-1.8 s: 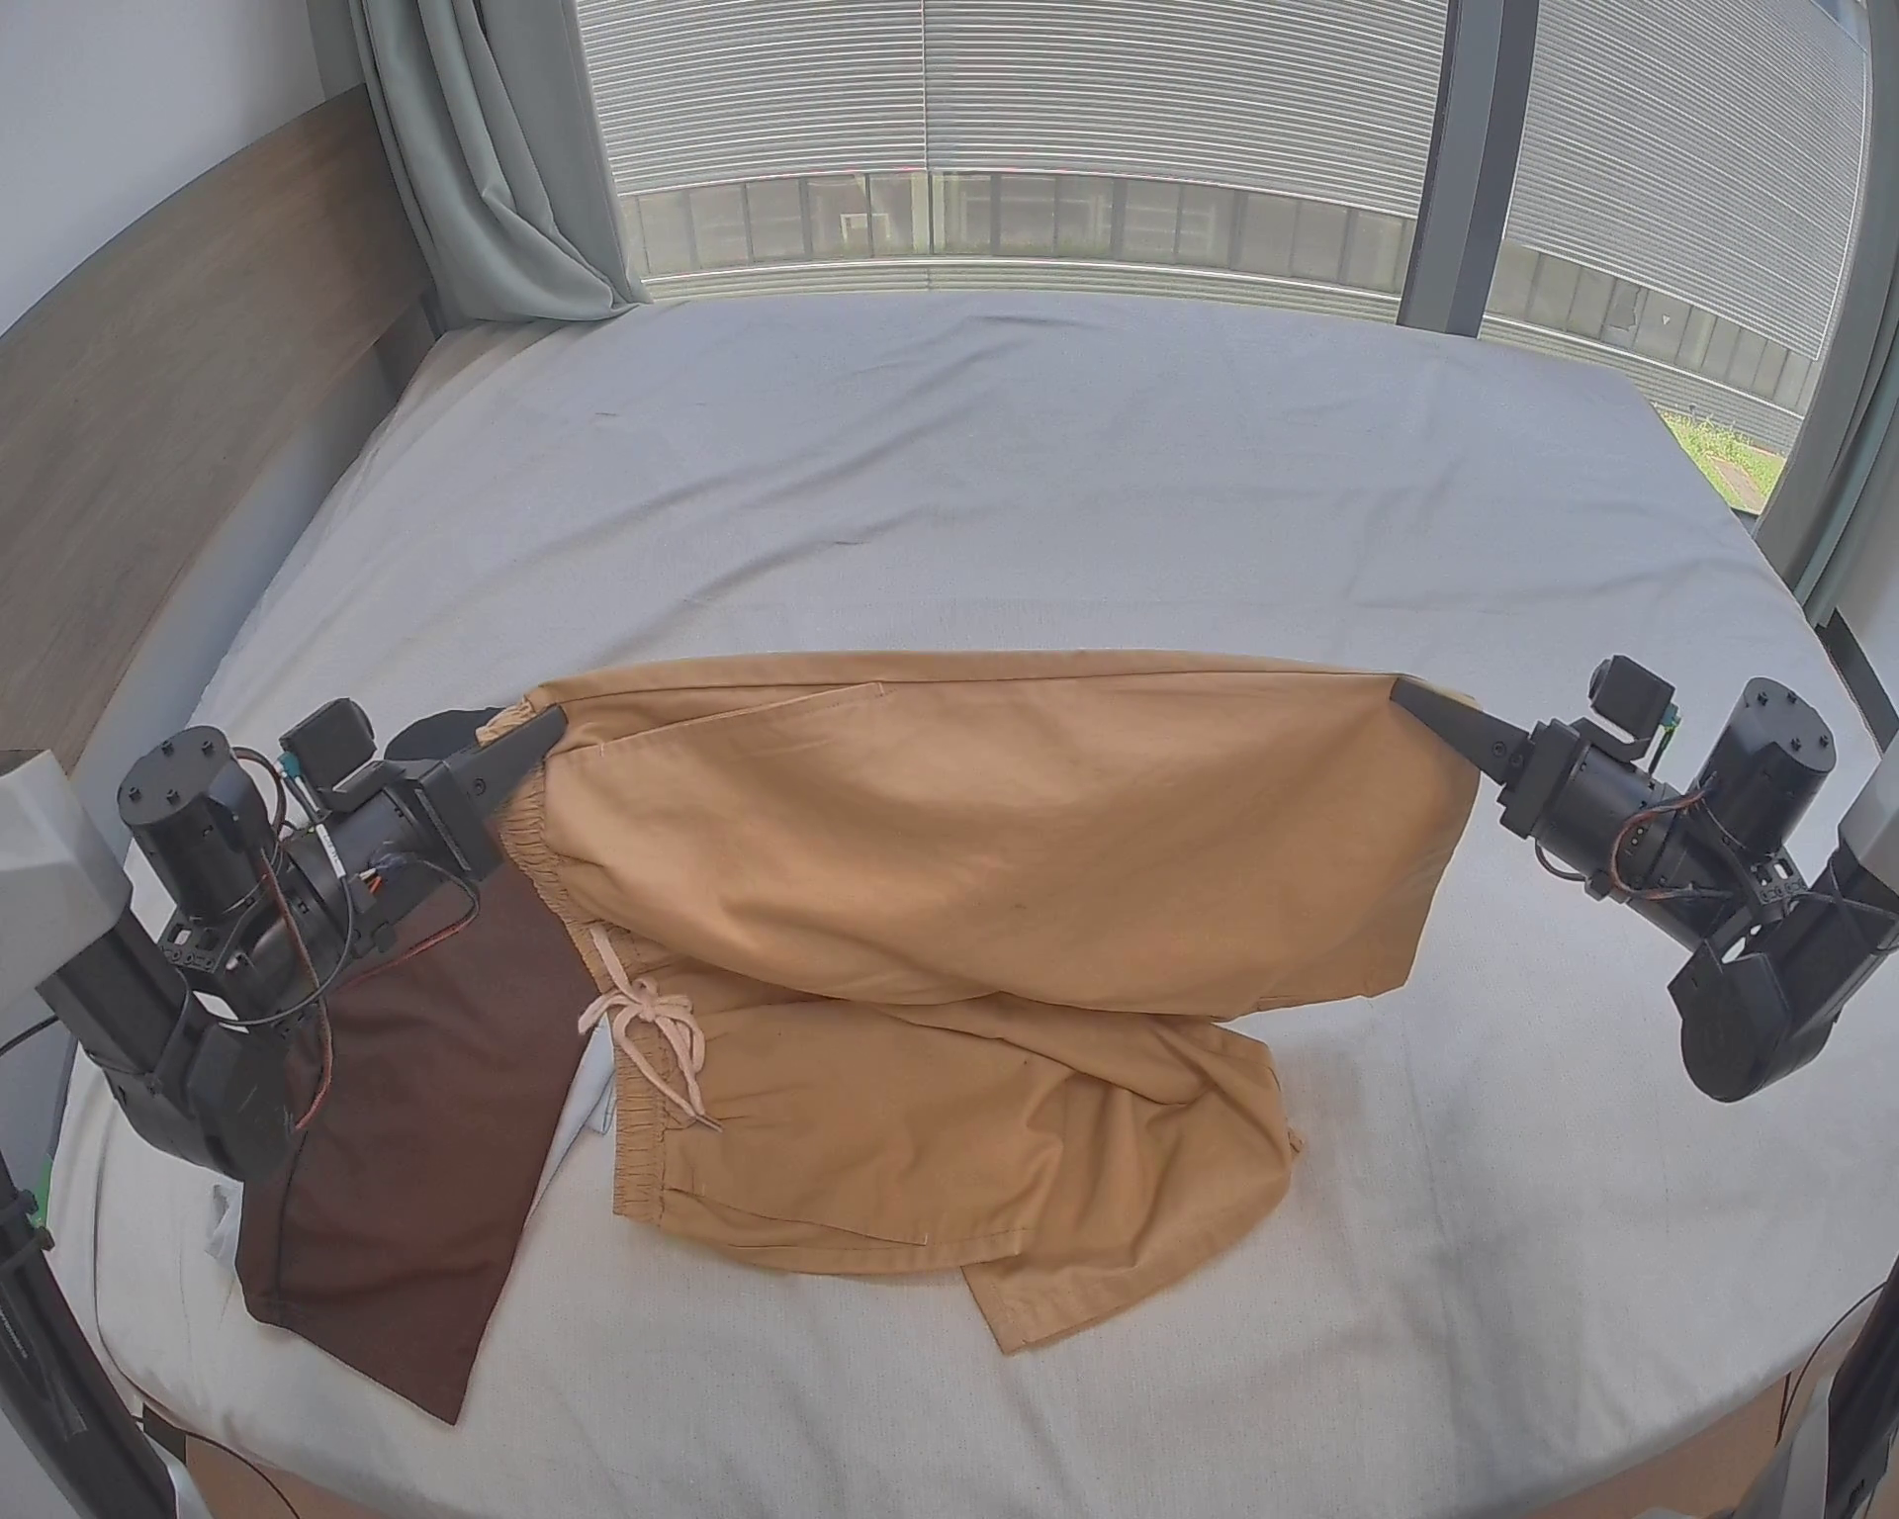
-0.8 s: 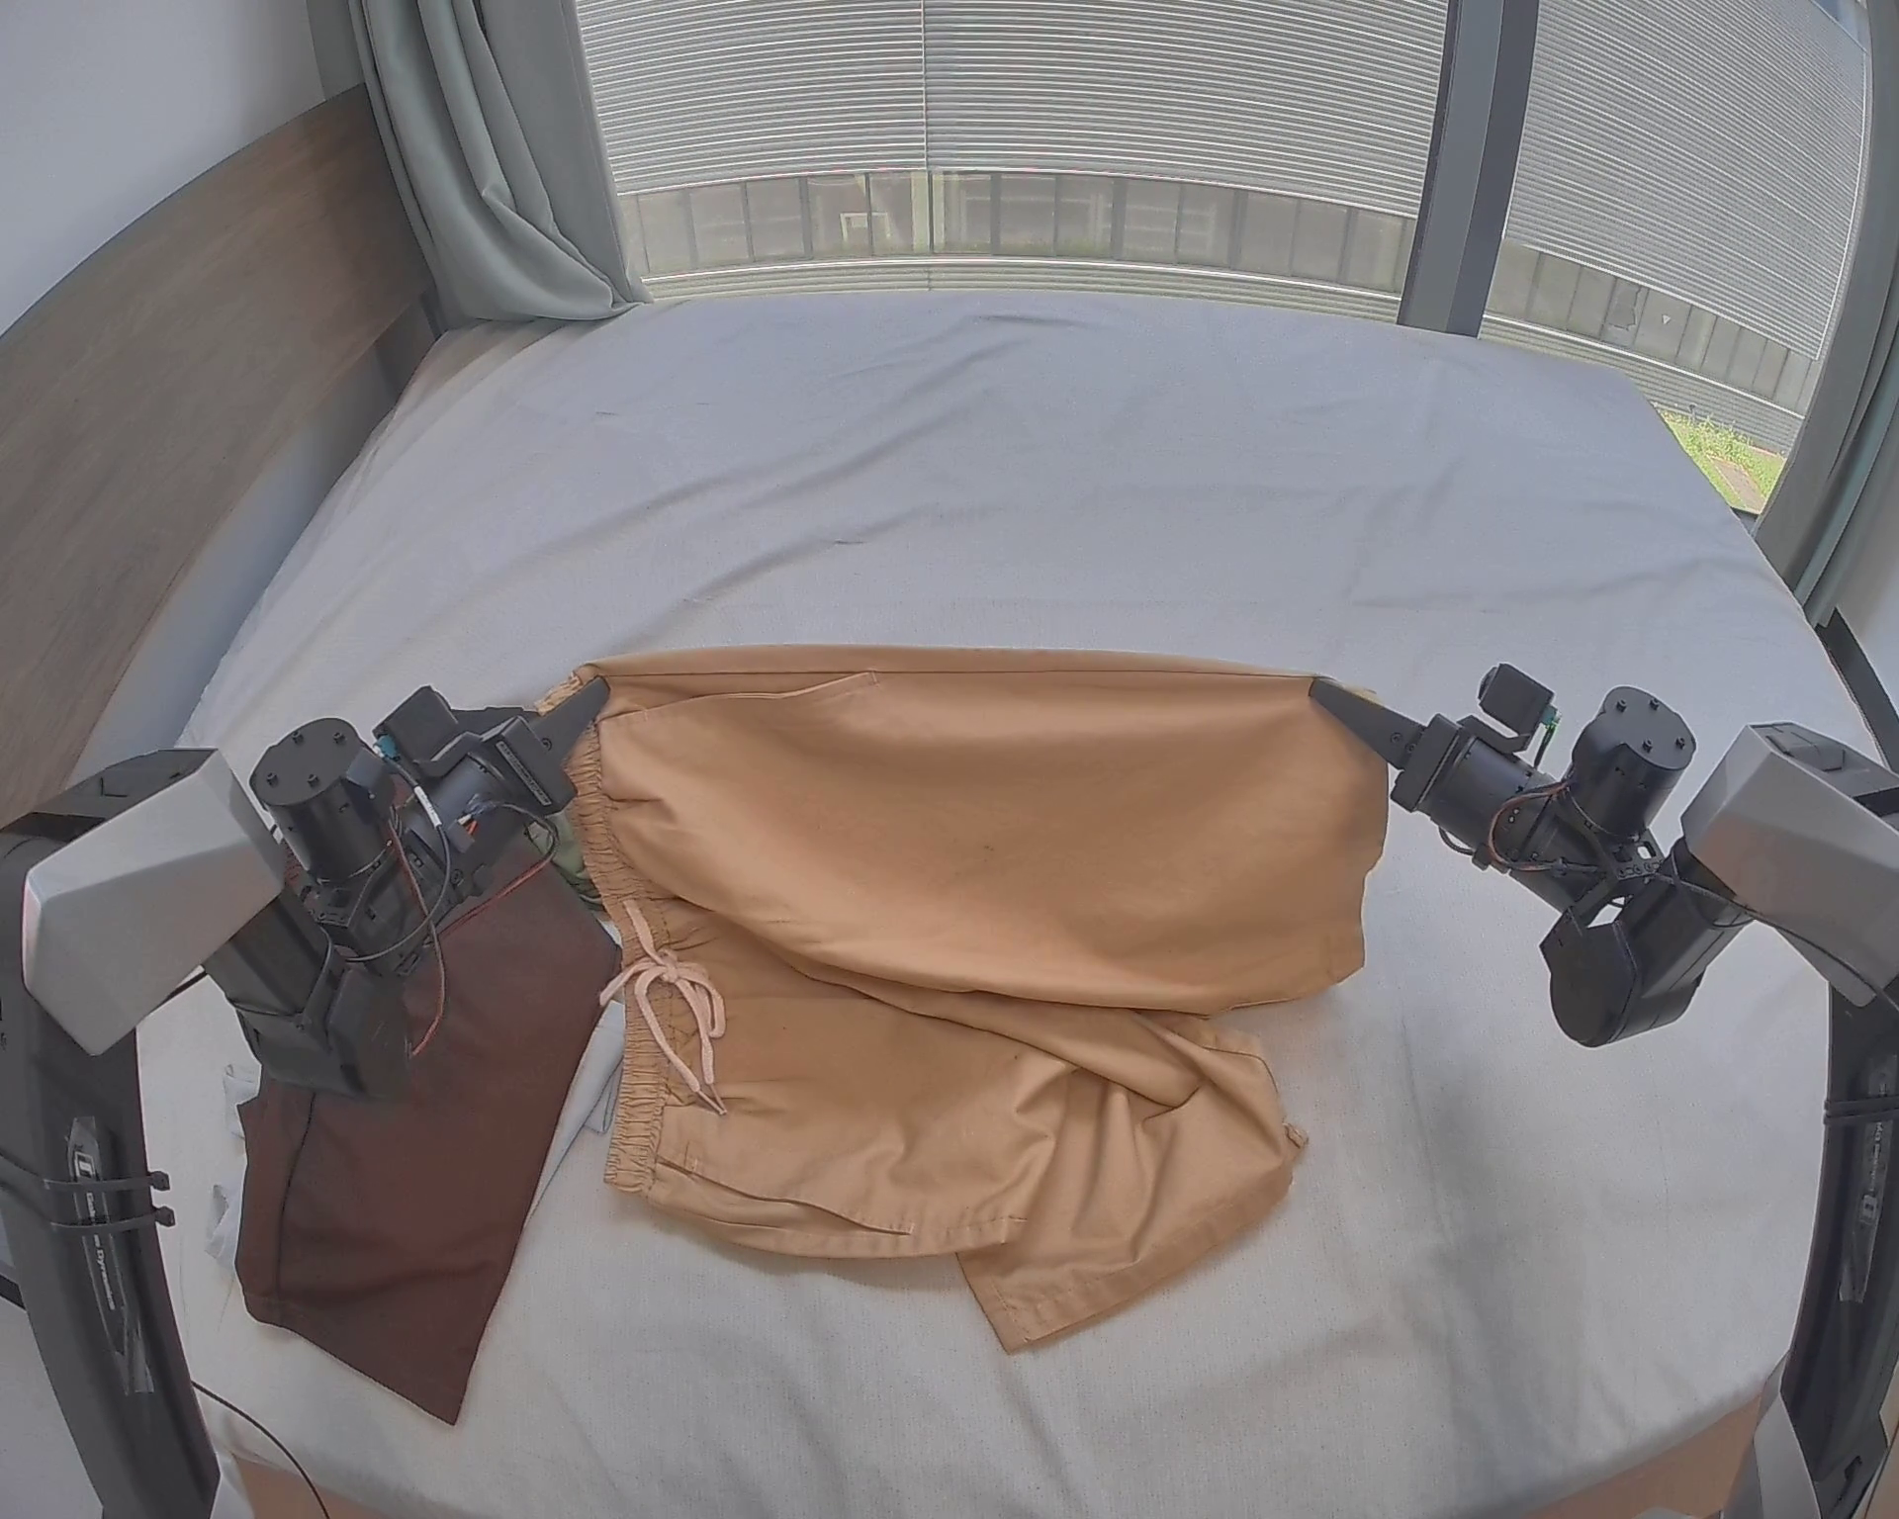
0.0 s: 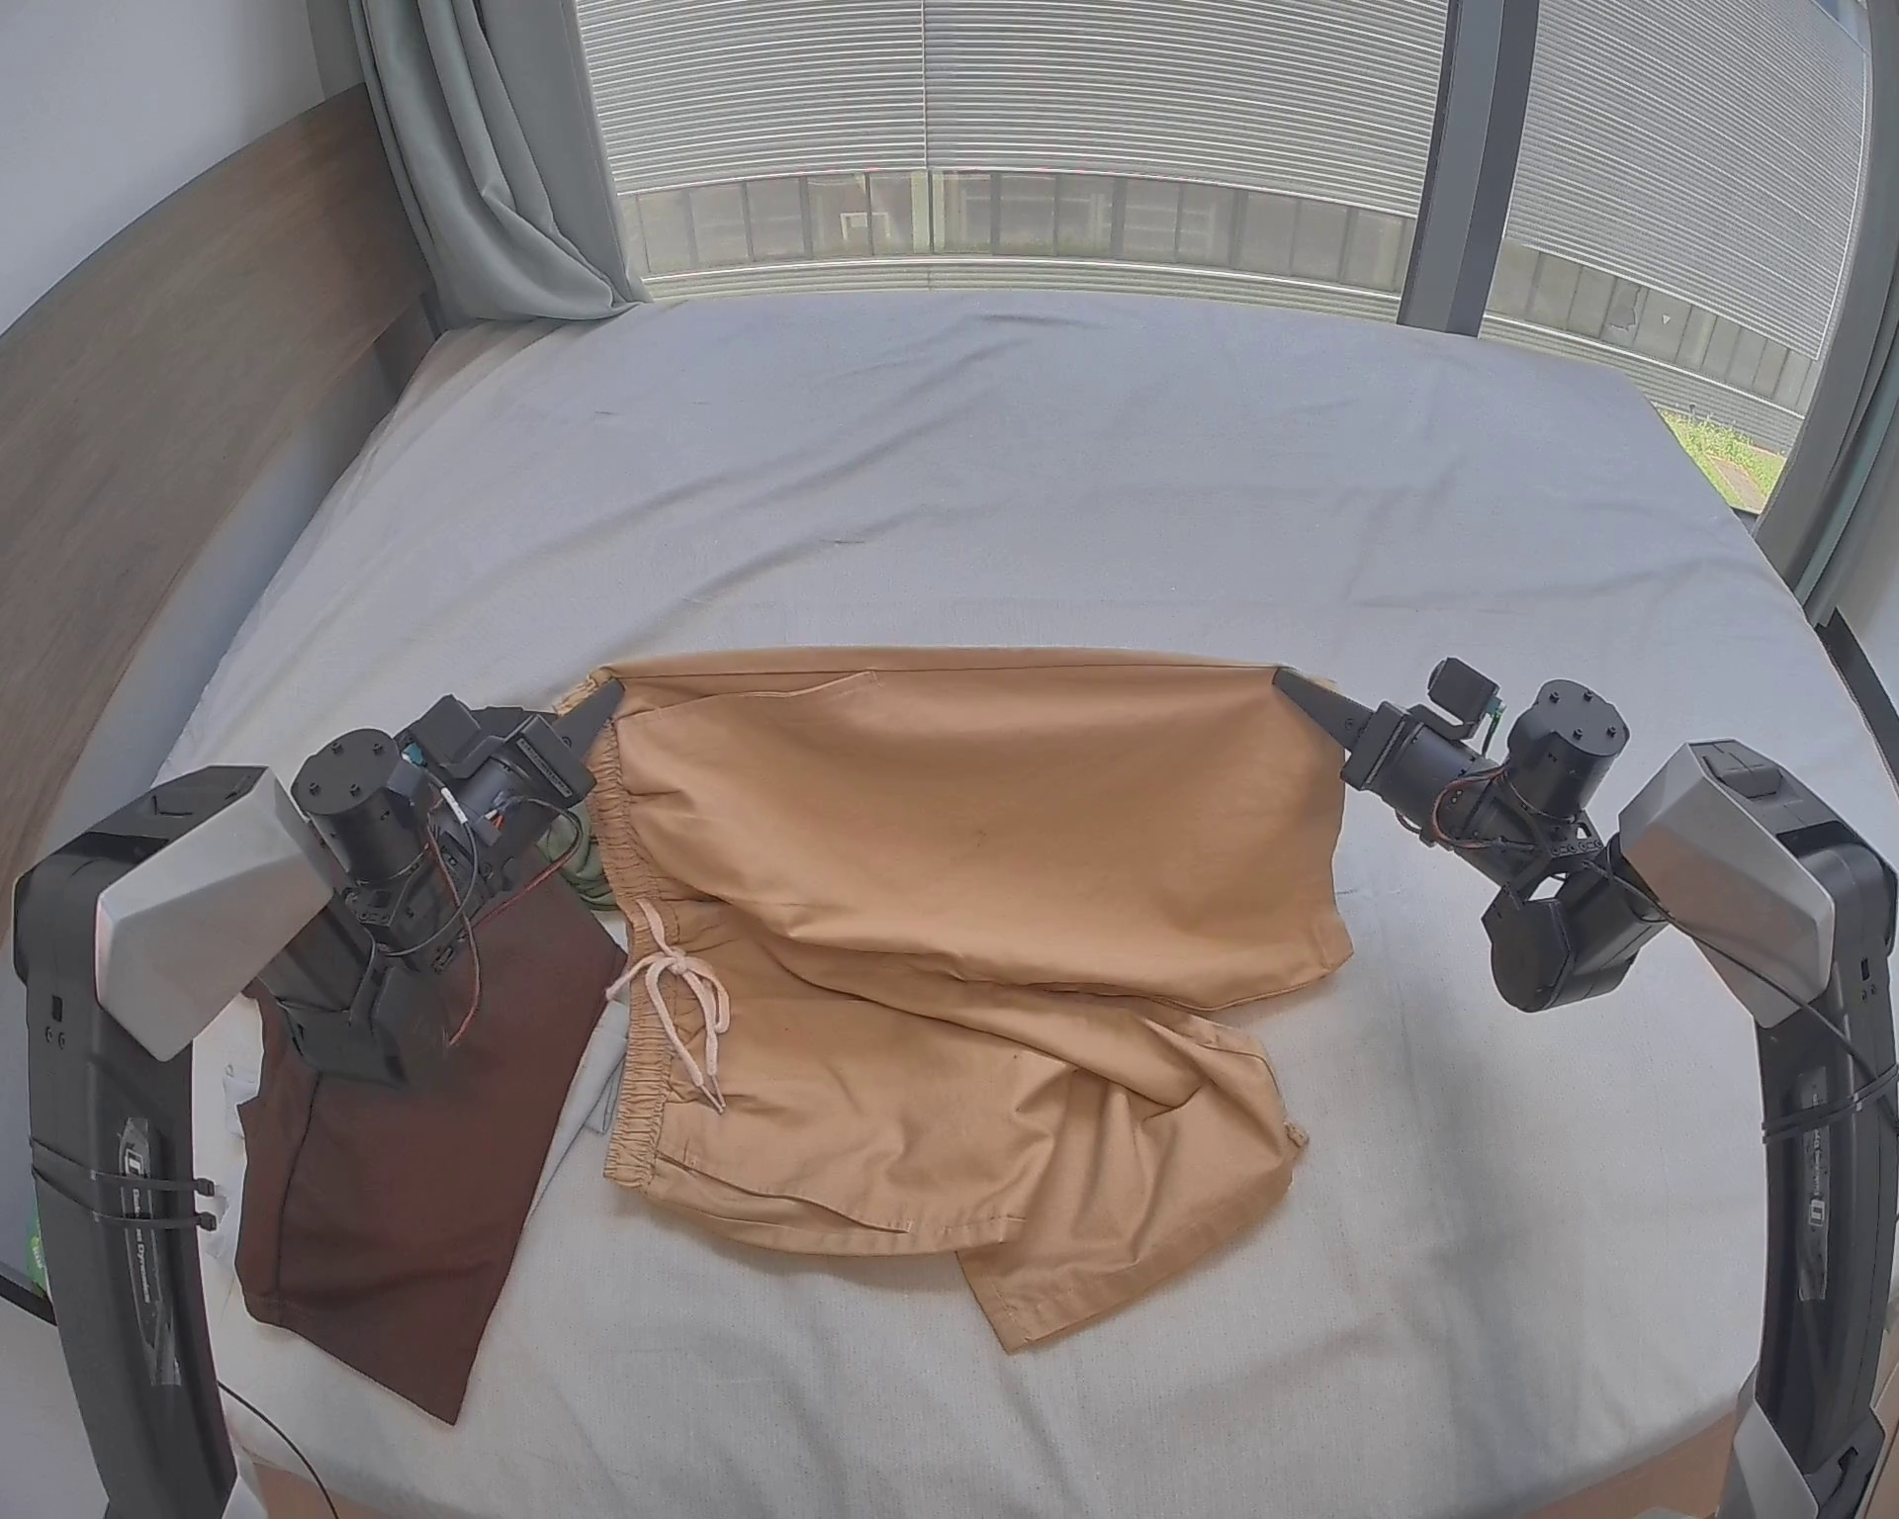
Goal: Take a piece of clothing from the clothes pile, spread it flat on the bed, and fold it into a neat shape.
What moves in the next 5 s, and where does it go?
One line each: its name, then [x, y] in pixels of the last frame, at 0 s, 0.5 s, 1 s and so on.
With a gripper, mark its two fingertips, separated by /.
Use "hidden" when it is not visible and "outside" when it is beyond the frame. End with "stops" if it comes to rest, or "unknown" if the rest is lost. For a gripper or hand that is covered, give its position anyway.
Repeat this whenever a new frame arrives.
tan drawstring shorts: [961, 946] [949, 979] stops
robot's left gripper: [611, 695]/[614, 693] [597, 734]/[652, 683] [581, 783]/[638, 729] [529, 849]/[598, 819] [484, 905]/[553, 911] [503, 966]/[578, 992] [515, 988]/[591, 1013] [517, 990]/[595, 1021] [519, 997]/[600, 1033] [516, 989]/[595, 1025] [501, 978]/[585, 1021]
robot's right gripper: [1286, 673]/[1288, 673] [1271, 661]/[1316, 676] [1281, 723]/[1329, 740] [1300, 784]/[1353, 795] [1320, 890]/[1375, 890] [1313, 940]/[1369, 937] [1293, 1051]/[1357, 1038] [1255, 1158]/[1323, 1142] [1233, 1198]/[1303, 1184] [1197, 1210]/[1266, 1206] [1192, 1188]/[1260, 1184]

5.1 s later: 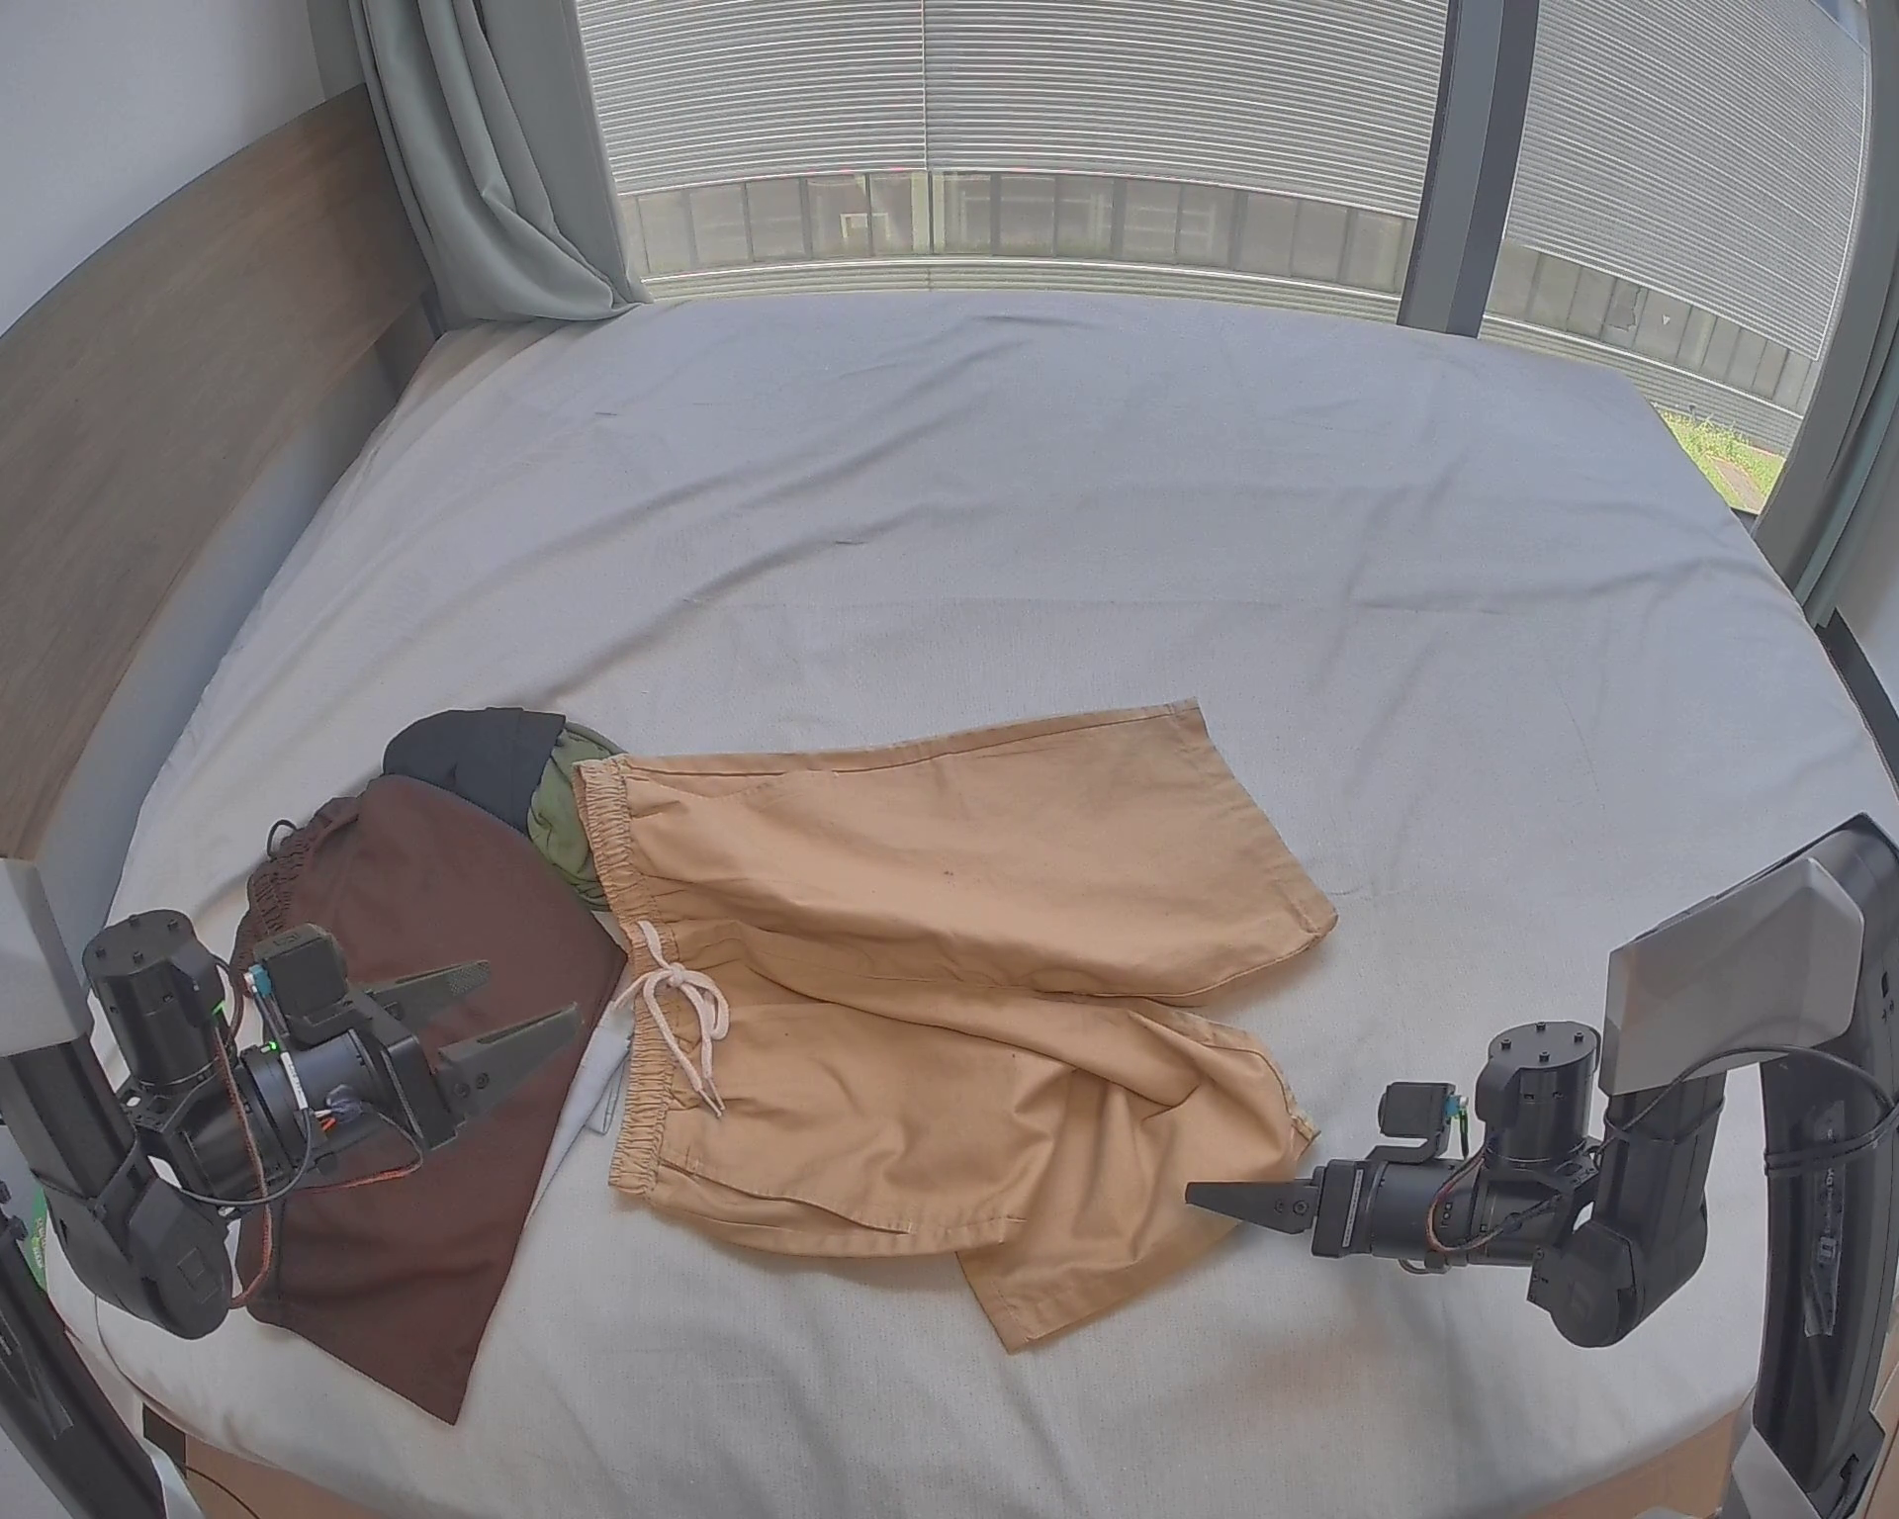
robot's right gripper: [1192, 1185]/[1259, 1182] [1190, 1177]/[1257, 1173] [1199, 1148]/[1265, 1143] [1235, 1101]/[1299, 1100] [1252, 1098]/[1295, 1096] [1280, 1089]/[1284, 1089] [1341, 1007]/[1345, 1007] [1330, 944]/[1335, 945] [1314, 934]/[1341, 939] [1287, 1038]/[1359, 1029] [1279, 1143]/[1349, 1120]

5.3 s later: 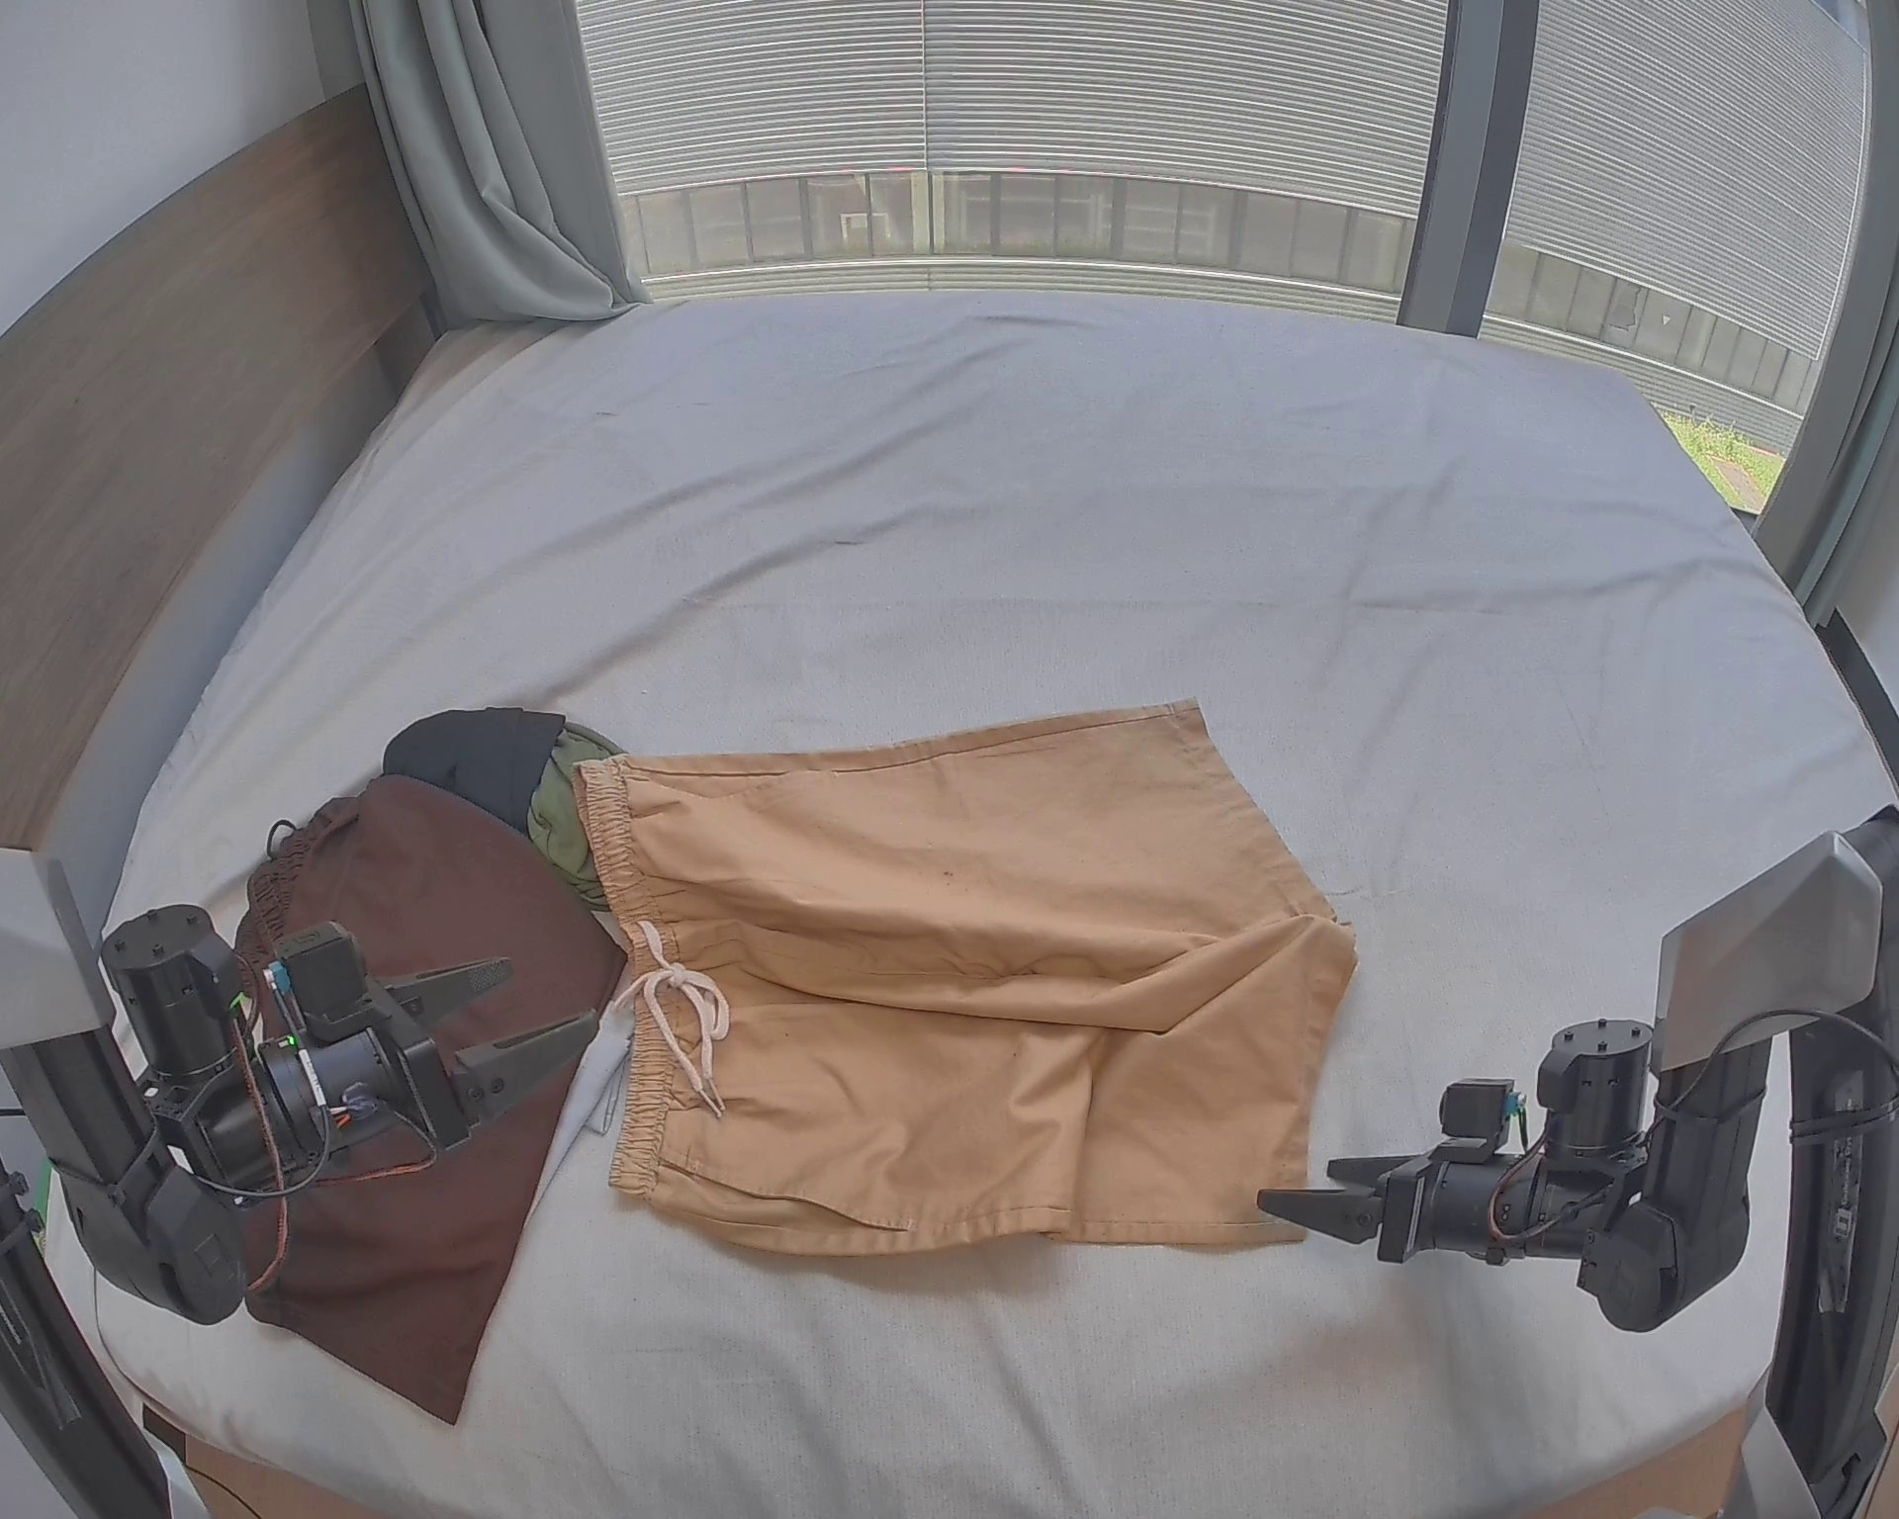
tan drawstring shorts: [964, 982] [964, 982] [964, 982] [967, 982] [968, 982] [970, 982] [970, 983] [970, 984] [971, 990] [974, 1014] [977, 1039]
robot's left gripper: [510, 970]/[591, 1023] [508, 967]/[589, 1021] [509, 965]/[590, 1018] [510, 968]/[591, 1021] [523, 1002]/[602, 1048] [550, 1102]/[627, 1137] [590, 1154]/[666, 1181] [619, 1163]/[698, 1173] [667, 1161]/[681, 1162] [648, 1185]/[654, 1185] [617, 1238]/[624, 1240]
robot's right gripper: [1263, 1195]/[1331, 1167] [1230, 1246]/[1298, 1217] [1221, 1233]/[1286, 1212] [1240, 1204]/[1285, 1188] [1267, 1192]/[1271, 1191] [1269, 1188]/[1272, 1187] [1269, 1186]/[1272, 1185] [1271, 1184]/[1275, 1183] [1278, 1185]/[1281, 1184] [1335, 1218]/[1339, 1216] [1364, 1254]/[1367, 1251]

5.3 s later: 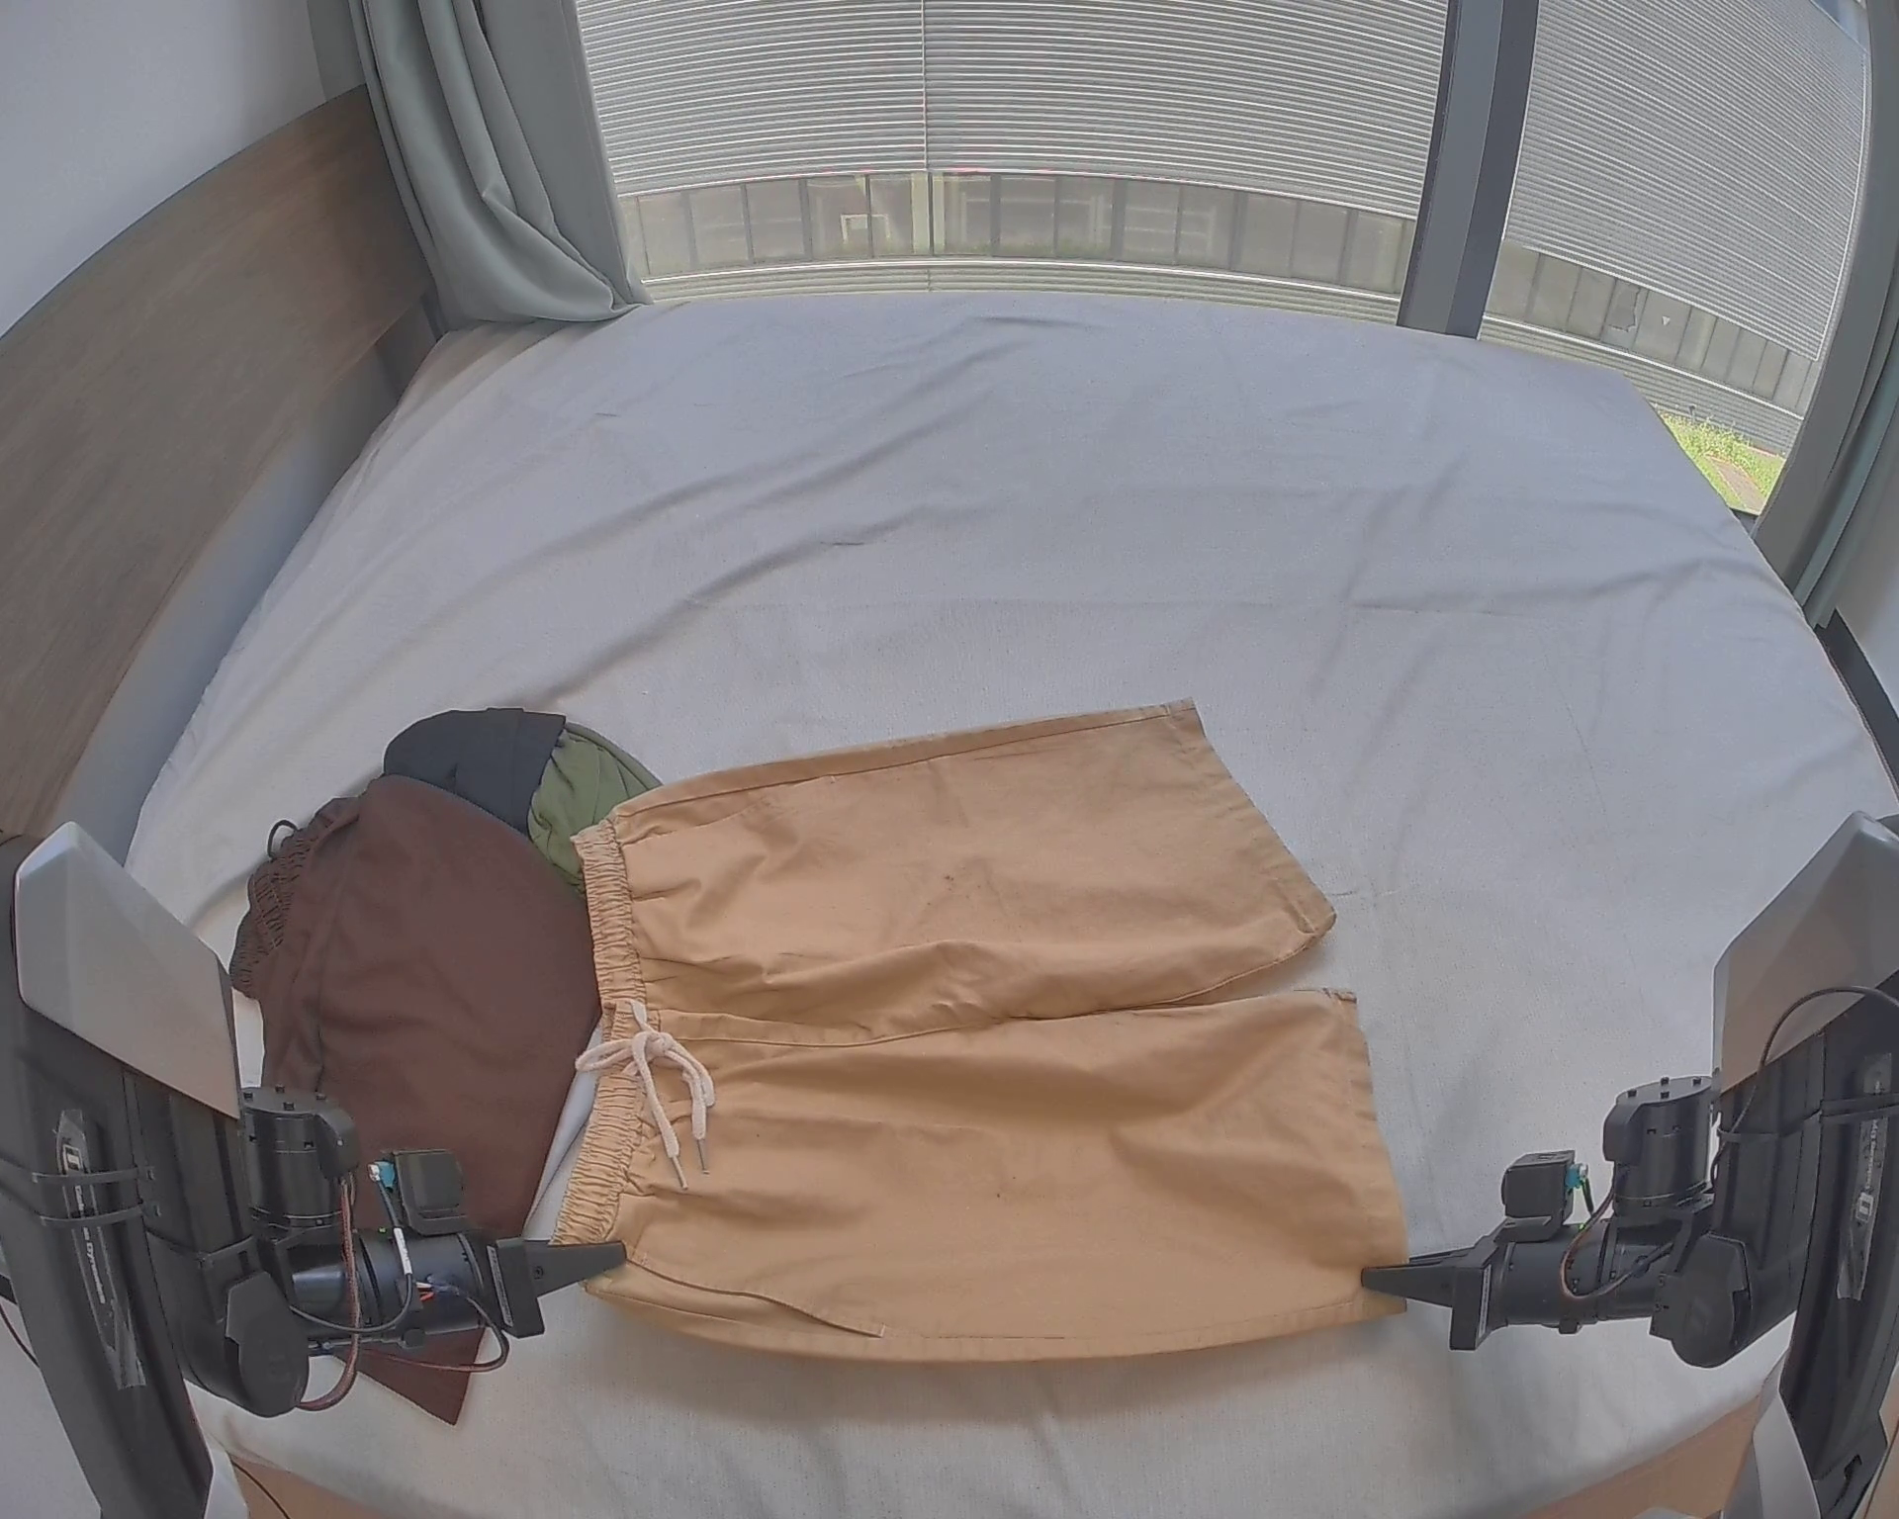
tan drawstring shorts: [979, 1053] [979, 1063] [979, 1065] [979, 1066] [979, 1068] [979, 1070] [978, 1069] [977, 1066] [976, 1046] [976, 1021] [972, 979]
robot's left gripper: [612, 1253]/[619, 1255] [583, 1240]/[662, 1260] [593, 1255]/[671, 1273] [626, 1266]/[633, 1267] [626, 1265]/[632, 1267] [624, 1272]/[630, 1274] [603, 1295]/[609, 1298] [605, 1276]/[611, 1279] [606, 1182]/[612, 1184] [603, 1122]/[609, 1124] [591, 1068]/[597, 1068]
robot's right gripper: [1367, 1272]/[1371, 1269] [1339, 1295]/[1394, 1257] [1327, 1302]/[1397, 1253] [1320, 1312]/[1388, 1262] [1313, 1326]/[1375, 1280] [1345, 1306]/[1349, 1303] [1355, 1310]/[1359, 1306] [1353, 1289]/[1356, 1285] [1363, 1232]/[1366, 1228] [1376, 1180]/[1379, 1176] [1385, 1099]/[1388, 1095]

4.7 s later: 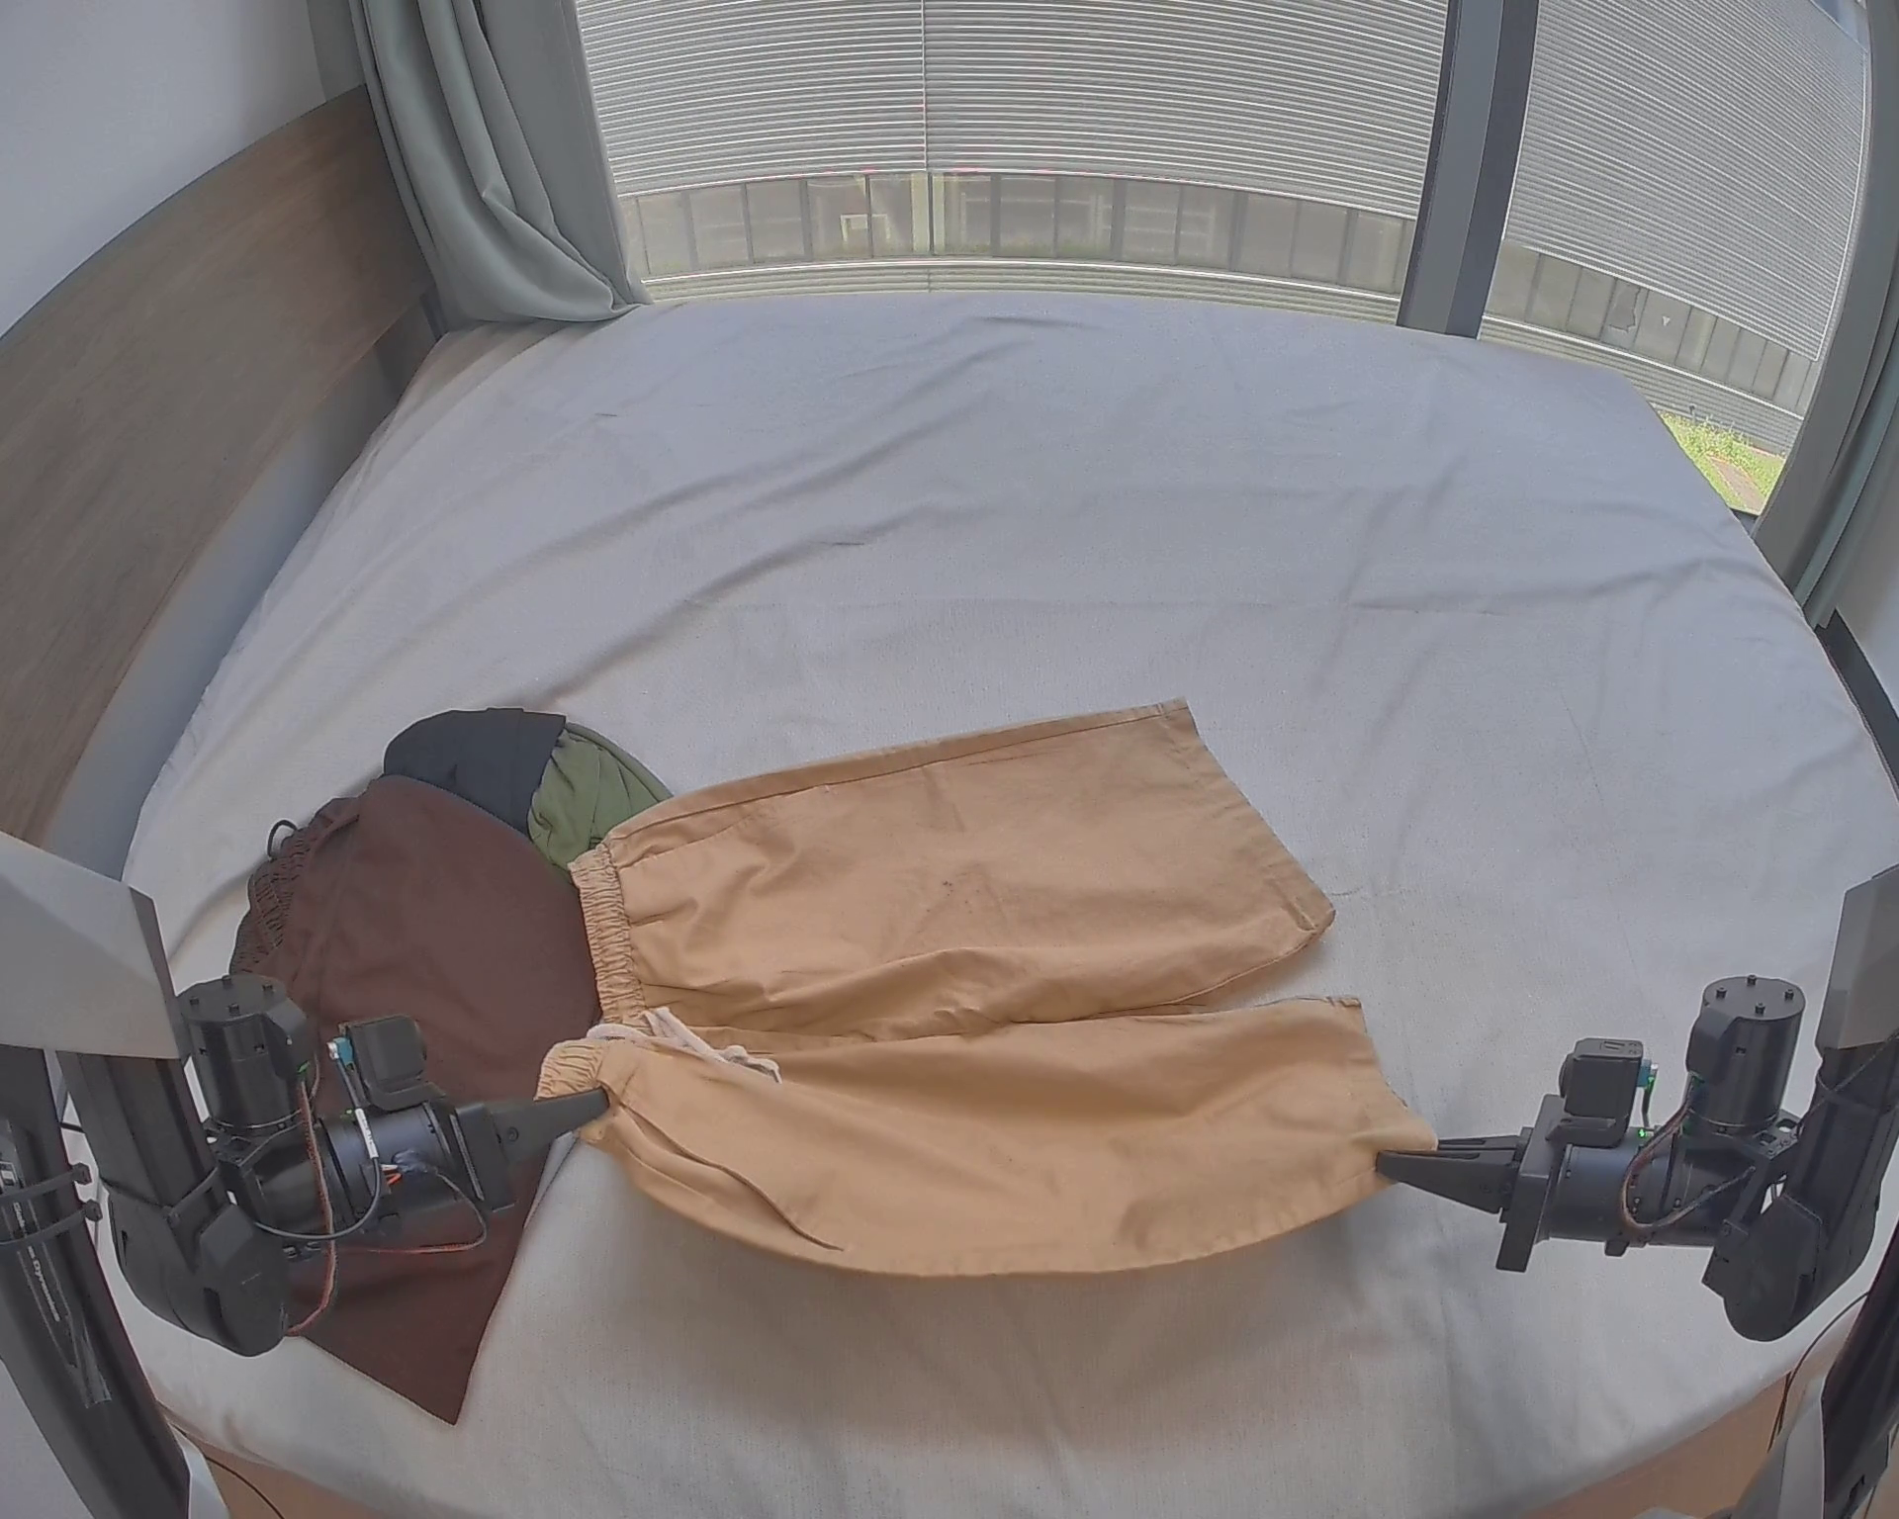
tan drawstring shorts: [976, 1012] [970, 961] [967, 940] [972, 917] [979, 898] [994, 890] [987, 889] [979, 888] [971, 889] stops
robot's left gripper: [596, 1100]/[602, 1101] [587, 1047]/[593, 1047] [578, 1001]/[583, 1000] [575, 973]/[581, 972] [577, 947]/[582, 945] [587, 919]/[592, 916] [585, 893]/[591, 889] [591, 890]/[596, 886] [597, 884]/[603, 880] [610, 893]/[616, 889] [567, 883]/[633, 825]
robot's right gripper: [1381, 1155]/[1384, 1151] [1384, 1069]/[1388, 1065] [1373, 1023]/[1377, 1020] [1372, 937]/[1375, 935] [1353, 779]/[1356, 778] [1320, 707]/[1323, 707] [1285, 682]/[1289, 682] [1265, 682]/[1268, 682] [1246, 692]/[1250, 692] [1236, 709]/[1239, 709] [1198, 717]/[1263, 717]

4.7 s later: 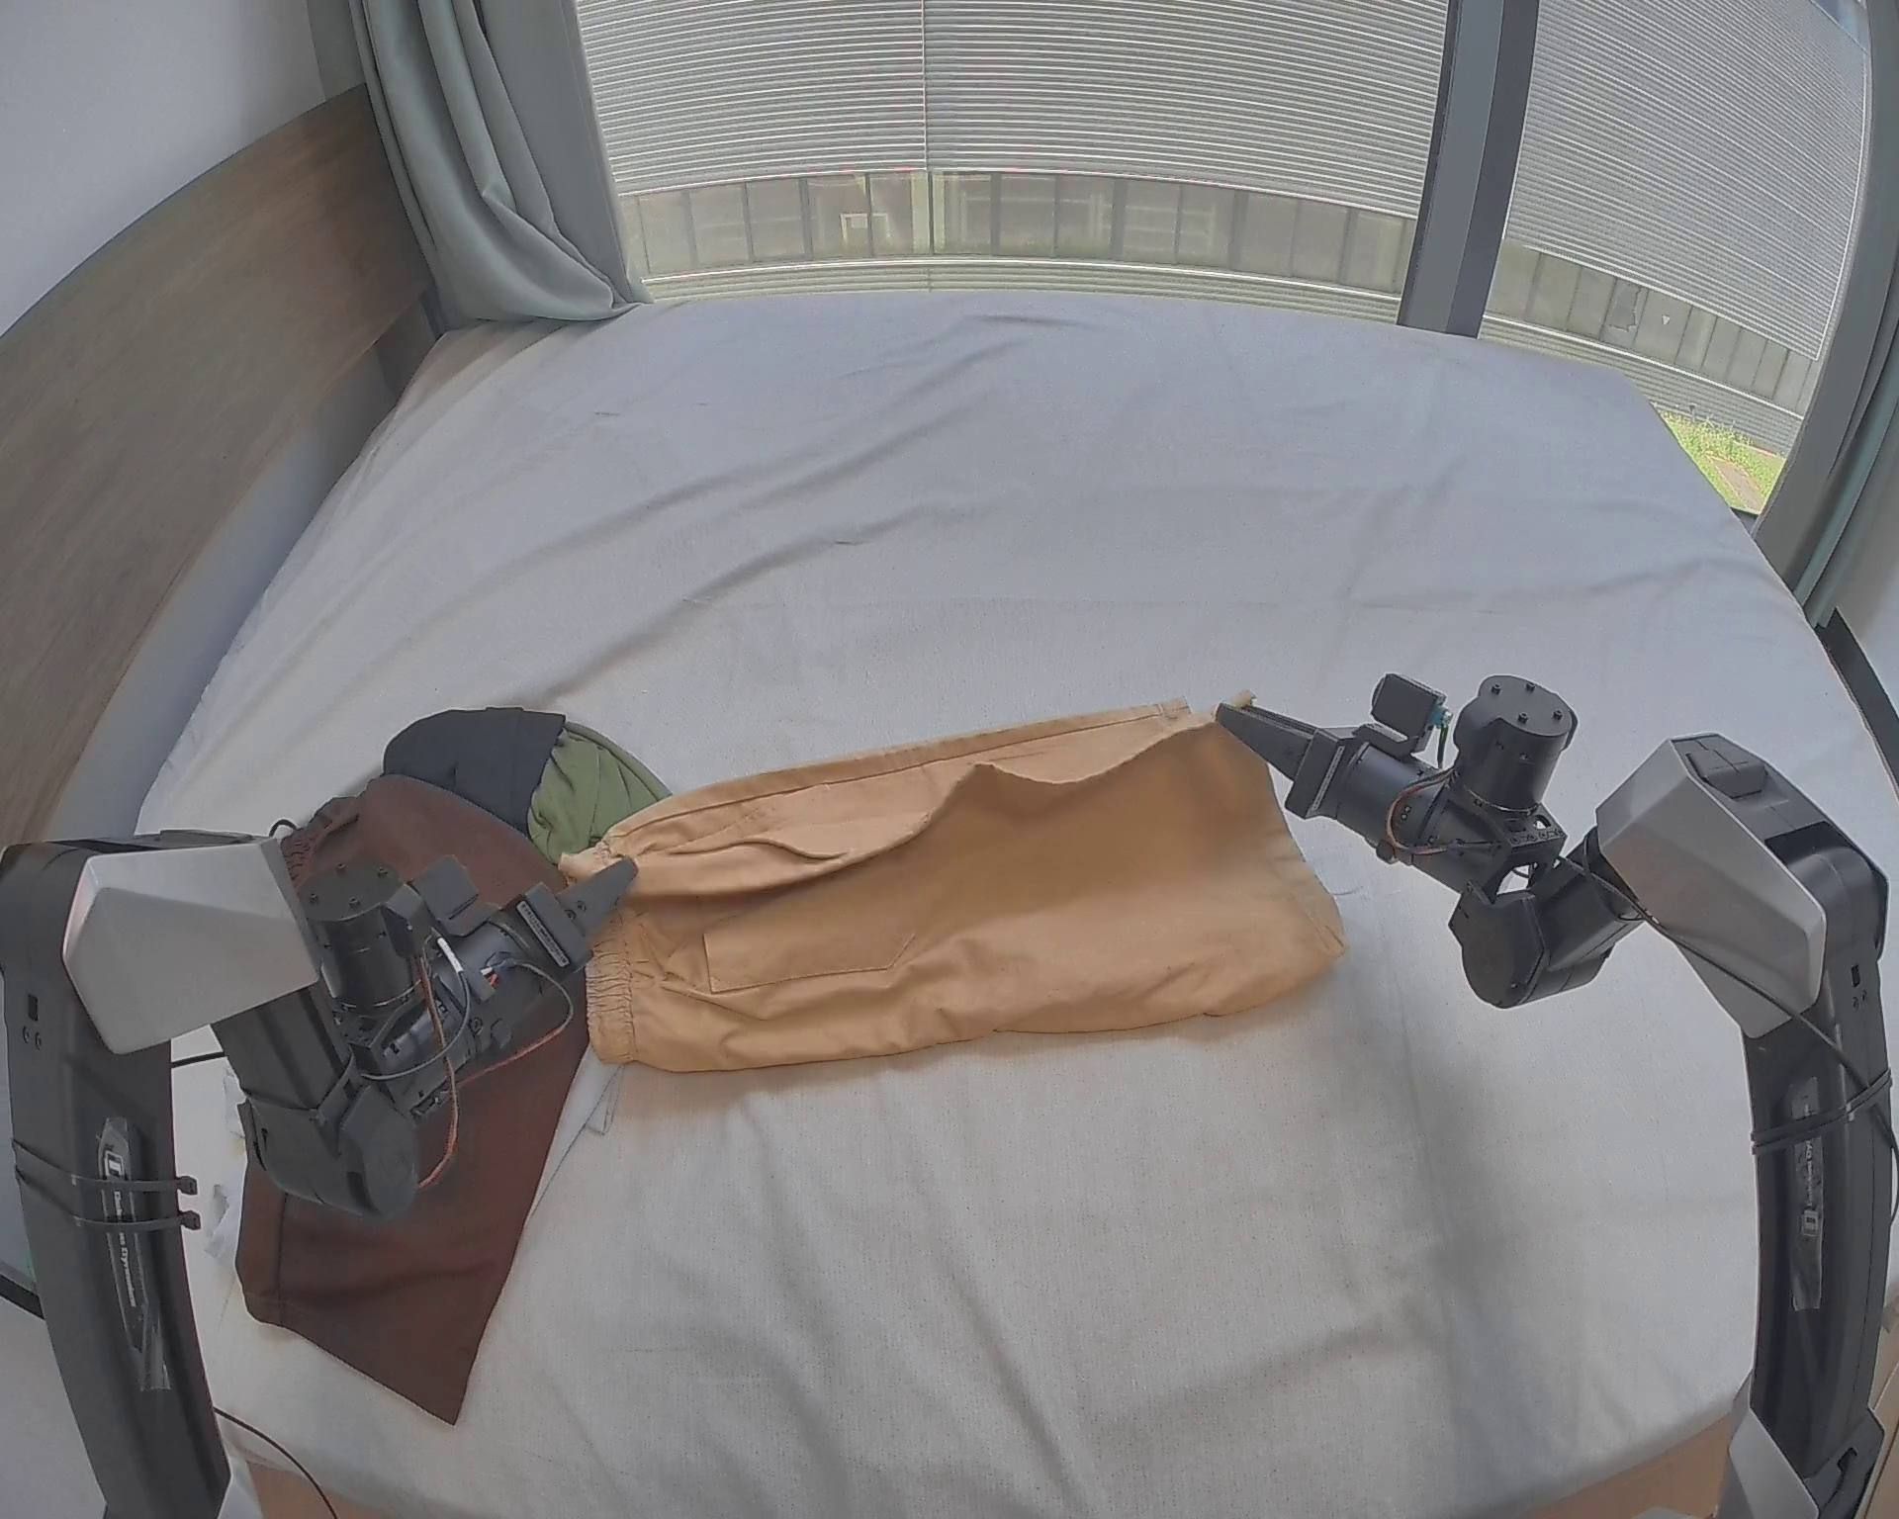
robot's left gripper: [591, 899]/[633, 870] [565, 873]/[632, 815] [554, 844]/[621, 784] [553, 819]/[618, 760] [538, 814]/[617, 775] [539, 838]/[628, 820] [540, 842]/[630, 824] [537, 839]/[626, 821] [540, 839]/[629, 821] [540, 837]/[629, 819] [575, 839]/[655, 808]
robot's right gripper: [1223, 708]/[1246, 708] [1192, 733]/[1257, 732] [1191, 771]/[1261, 770] [1235, 813]/[1304, 818] [1242, 844]/[1313, 849] [1229, 907]/[1301, 910] [1207, 978]/[1280, 979] [1165, 995]/[1242, 997] [1100, 974]/[1175, 989] [1094, 954]/[1169, 972] [1132, 973]/[1137, 974]

